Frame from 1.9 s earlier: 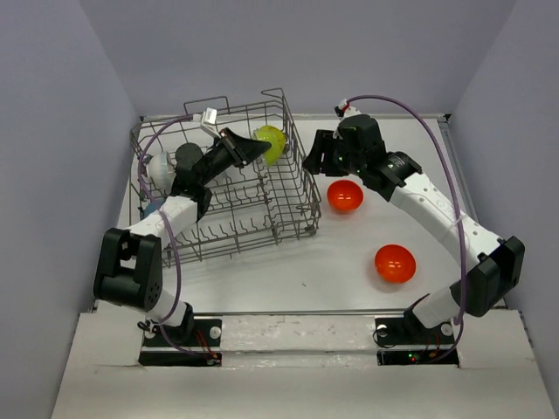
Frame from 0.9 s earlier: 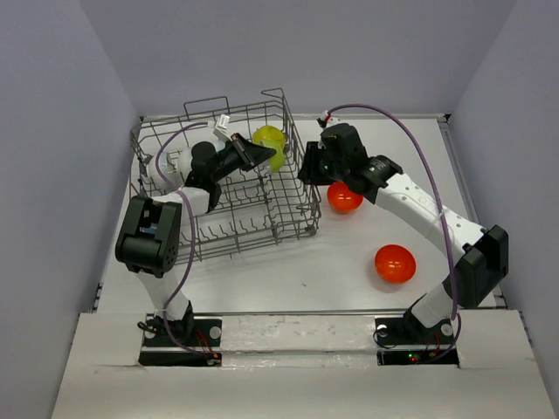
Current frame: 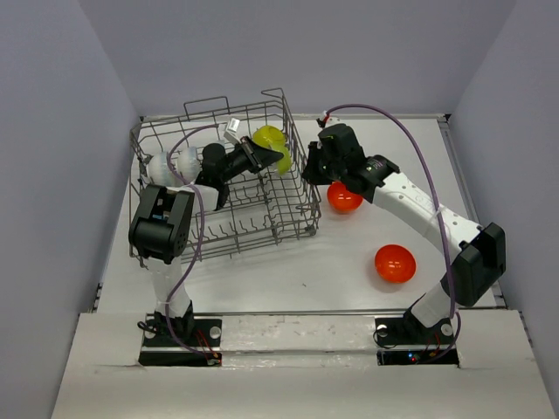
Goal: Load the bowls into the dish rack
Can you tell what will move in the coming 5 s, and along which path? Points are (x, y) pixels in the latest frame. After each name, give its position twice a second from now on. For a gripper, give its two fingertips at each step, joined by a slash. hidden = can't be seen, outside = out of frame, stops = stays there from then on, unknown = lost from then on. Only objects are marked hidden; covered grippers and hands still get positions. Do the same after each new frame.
lime green bowl: (280, 159) (279, 162) (279, 164) (277, 164) (276, 165) (275, 166) (274, 166) (273, 166) (272, 166) (267, 162) (268, 162)
robot's left gripper: (282, 153)/(282, 153) (282, 156)/(282, 156) (281, 159)/(281, 159) (278, 160)/(278, 160) (278, 160)/(278, 160) (278, 162)/(278, 162) (275, 163)/(276, 163) (273, 164)/(274, 164) (272, 164)/(273, 164) (264, 164)/(266, 164) (257, 169)/(260, 169)

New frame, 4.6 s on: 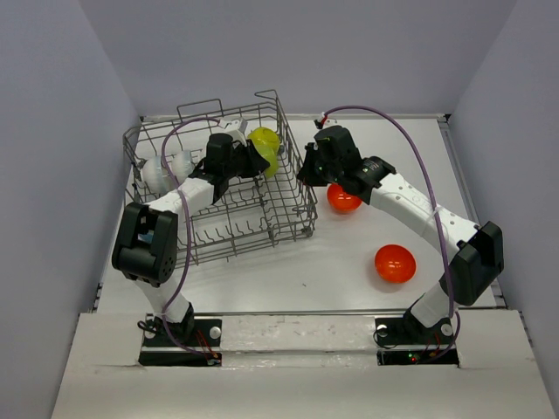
robot's left gripper: (263, 164)/(266, 164) (249, 174)/(252, 174) (246, 179)/(249, 179) (258, 166)/(261, 166) (281, 176)/(285, 176) (282, 174)/(286, 174) (278, 173)/(282, 173) (278, 171)/(282, 172) (276, 171)/(282, 172) (279, 168)/(285, 170) (261, 150)/(270, 151)

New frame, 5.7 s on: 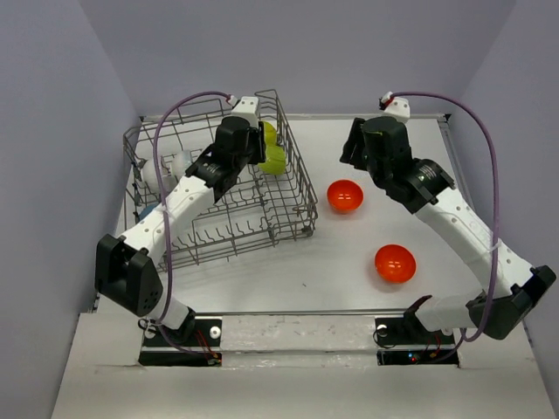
orange bowl: (345, 196) (345, 196) (345, 196) (345, 196) (347, 196) (354, 172) (364, 148) (363, 154) (366, 154) (364, 159) (359, 165)
robot's left gripper: (256, 145)/(265, 145) (254, 138)/(264, 139) (254, 140)/(264, 141) (256, 141)/(265, 142) (255, 138)/(265, 139) (292, 126)/(311, 133) (371, 180)/(386, 195) (356, 190)/(366, 205) (341, 191)/(348, 207) (370, 189)/(373, 206) (367, 179)/(370, 196)
robot's right gripper: (347, 145)/(365, 149) (364, 196)/(377, 200) (356, 195)/(367, 198) (359, 195)/(368, 198) (361, 201)/(361, 201) (367, 179)/(367, 179) (384, 155)/(384, 155) (375, 160)/(375, 160) (386, 159)/(386, 159) (379, 164)/(379, 164) (374, 170)/(374, 170)

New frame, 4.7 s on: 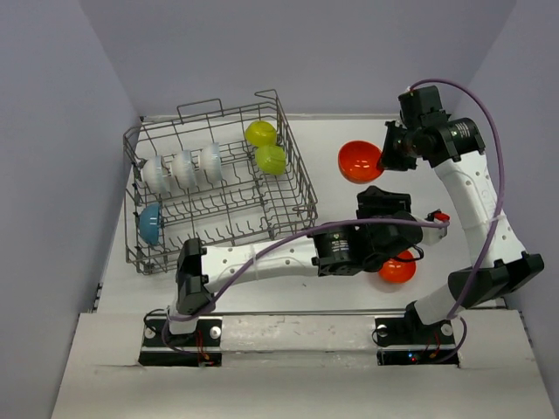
orange bowl: (361, 161) (358, 166) (358, 167) (358, 165) (360, 161) (338, 142) (289, 115) (259, 133) (256, 153) (266, 170) (270, 175)
robot's left gripper: (373, 185)/(375, 202) (363, 177)/(365, 194) (363, 180)/(365, 190) (362, 188)/(362, 188) (363, 183)/(363, 183) (361, 174)/(361, 174) (301, 126)/(301, 126) (265, 134)/(265, 134) (262, 154)/(262, 154) (267, 167)/(267, 167) (271, 172)/(271, 172)
robot's right gripper: (377, 165)/(377, 165) (373, 171)/(373, 171) (373, 170)/(373, 170) (374, 168)/(374, 168) (375, 161)/(396, 165) (414, 134)/(437, 145) (378, 151)/(398, 159) (339, 154)/(355, 159) (314, 166)/(330, 168) (303, 176)/(319, 176) (295, 183)/(312, 183)

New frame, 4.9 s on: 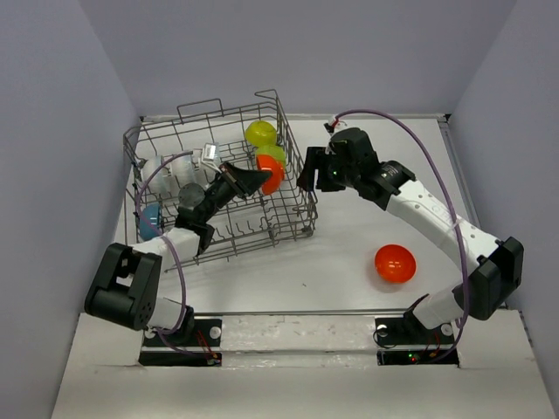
orange bowl: (270, 175) (274, 177) (277, 179) (280, 180) (280, 180) (279, 178) (281, 181) (283, 185) (280, 186) stops
robot's left gripper: (270, 171)/(270, 171) (274, 178)/(274, 178) (280, 172)/(280, 172) (282, 175)/(282, 175) (283, 177)/(283, 177) (282, 174)/(282, 174) (286, 177)/(286, 177) (285, 180)/(285, 180) (283, 182)/(283, 182) (282, 184)/(282, 184) (280, 186)/(280, 186)
robot's right gripper: (296, 182)/(313, 182) (294, 185)/(309, 185) (294, 186)/(308, 185) (295, 186)/(308, 185) (296, 187)/(305, 186) stops

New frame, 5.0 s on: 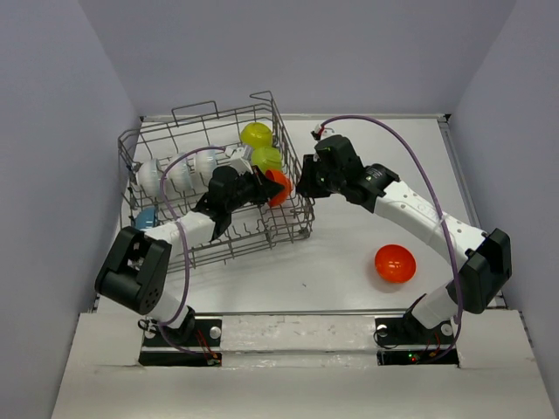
orange bowl: (278, 188) (274, 189) (272, 188) (268, 185) (262, 180) (273, 188) (273, 189) stops
robot's left gripper: (280, 186)/(280, 186) (276, 188)/(276, 188) (274, 187)/(274, 187) (261, 187)/(264, 187) (254, 190)/(258, 189) (260, 194)/(263, 194) (258, 182)/(263, 182) (255, 166)/(260, 166) (257, 167)/(262, 167) (272, 157)/(278, 158) (288, 157)/(294, 159)
robot's right gripper: (298, 188)/(302, 188) (297, 188)/(301, 188) (297, 187)/(301, 187) (299, 186)/(303, 186) (301, 186)/(305, 186) (301, 186)/(305, 186) (302, 185)/(306, 186) (305, 186)/(311, 187) (314, 162)/(328, 165) (360, 175)/(377, 181) (391, 220)/(405, 227)

